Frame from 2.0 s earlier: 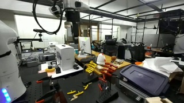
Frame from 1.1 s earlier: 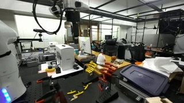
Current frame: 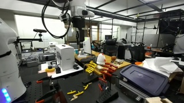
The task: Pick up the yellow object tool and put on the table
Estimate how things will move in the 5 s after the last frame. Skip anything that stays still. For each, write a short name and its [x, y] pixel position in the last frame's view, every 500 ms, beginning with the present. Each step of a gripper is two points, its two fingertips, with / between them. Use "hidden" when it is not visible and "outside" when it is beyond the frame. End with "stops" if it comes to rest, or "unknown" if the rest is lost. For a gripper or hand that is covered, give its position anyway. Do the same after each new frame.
gripper: [82, 48]/[79, 45] [97, 52]/[92, 49] [106, 60]/[101, 56] [110, 65]/[104, 61] [107, 64]/[101, 61] [99, 54]/[95, 54] [97, 57]/[92, 57] [97, 64]/[91, 64] [95, 68]/[89, 67] stops

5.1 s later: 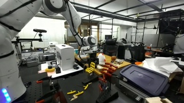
gripper: [96, 68]/[90, 67] [94, 69]/[88, 69] [92, 72]/[86, 71] [90, 73]/[84, 71] [87, 72]/[82, 69] [87, 73]/[81, 71] [87, 75]/[82, 73] [88, 77]/[83, 74] [87, 79]/[82, 76] stops

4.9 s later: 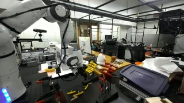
gripper: [86, 79]/[82, 76] [85, 79]/[82, 75] [86, 77]/[83, 73] [88, 75]/[84, 72] [87, 73]/[83, 70] [86, 72]/[82, 69] [86, 70]/[81, 69] [86, 69]/[80, 69] [86, 67]/[80, 68] [88, 67]/[83, 68] [90, 69]/[85, 69]

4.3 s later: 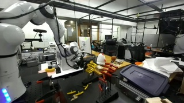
gripper: [87, 67]/[82, 68] [90, 68]/[85, 69] [91, 71]/[86, 71] [90, 73]/[87, 71] [89, 73]/[87, 71] [89, 73]/[87, 71] [89, 73]/[88, 70] [88, 74]/[88, 70] [87, 74]/[88, 71] [86, 75]/[87, 71] [85, 74]/[87, 70]

